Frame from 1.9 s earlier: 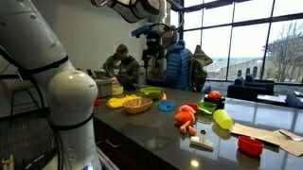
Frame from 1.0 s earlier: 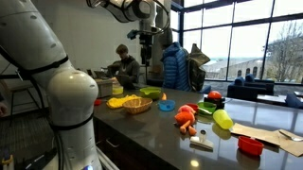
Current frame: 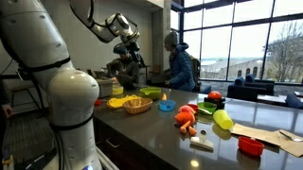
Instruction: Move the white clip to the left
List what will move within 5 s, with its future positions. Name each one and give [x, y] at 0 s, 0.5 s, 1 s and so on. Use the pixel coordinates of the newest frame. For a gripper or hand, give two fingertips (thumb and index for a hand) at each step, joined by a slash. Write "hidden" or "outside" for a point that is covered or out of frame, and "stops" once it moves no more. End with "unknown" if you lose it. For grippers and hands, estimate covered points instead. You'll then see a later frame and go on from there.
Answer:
bystander's hand: [12, 112]/[9, 118] [15, 113]/[12, 118] [16, 113]/[13, 118] [15, 113]/[11, 118] [14, 114]/[10, 118] [13, 114]/[10, 118] [13, 113]/[11, 118] [15, 112]/[11, 117] [15, 111]/[12, 116] [17, 110]/[14, 114] [18, 109]/[15, 114]
gripper: [142, 68]/[145, 68] [154, 61]/[160, 61] [153, 61]/[159, 62] [167, 52]/[175, 51] [171, 61]/[182, 59] [162, 82]/[173, 82] [151, 90]/[164, 92] [158, 93]/[172, 95] [166, 98]/[183, 100] [165, 107]/[184, 111] [172, 116]/[191, 121]

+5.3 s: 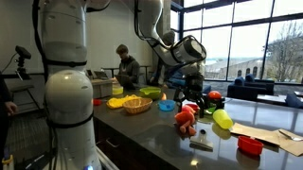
white clip: [202, 141] [202, 141] [203, 140] [204, 141] [204, 141] [204, 141] [203, 141] [203, 141] [204, 140] [205, 137] [204, 125]
gripper: [181, 113]/[201, 118] [185, 117]/[204, 123] [188, 124]/[207, 130] [189, 123]/[208, 129] [184, 126]/[202, 133] [185, 129]/[203, 137] [190, 131]/[209, 138] [196, 135]/[208, 139] [200, 136]/[208, 139] [200, 135]/[208, 138] [200, 121]/[208, 123]

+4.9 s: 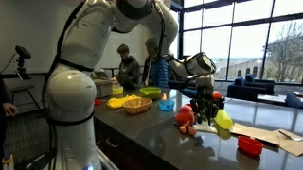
white clip: [205, 127] [200, 111] [185, 103] [174, 100] [167, 104] [161, 107] [159, 107] [158, 105] [156, 104] stops
gripper: [200, 123]/[208, 126] [196, 107]/[202, 109] [182, 99]/[186, 100] [171, 97]/[173, 97] [165, 99]/[165, 97] [161, 106]/[159, 103] [159, 105]/[157, 100] stops

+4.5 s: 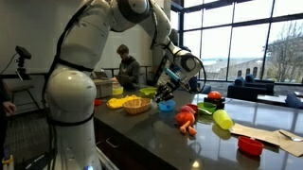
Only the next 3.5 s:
white clip: [154, 103] [155, 106] [154, 109] [151, 113] [149, 117] stops
gripper: [156, 102]/[154, 99] [158, 103]/[155, 100] [157, 107]/[154, 104] [159, 108]/[154, 103] [161, 108]/[154, 102] [167, 107]/[161, 103] [171, 94]/[167, 94] [177, 90]/[178, 90]

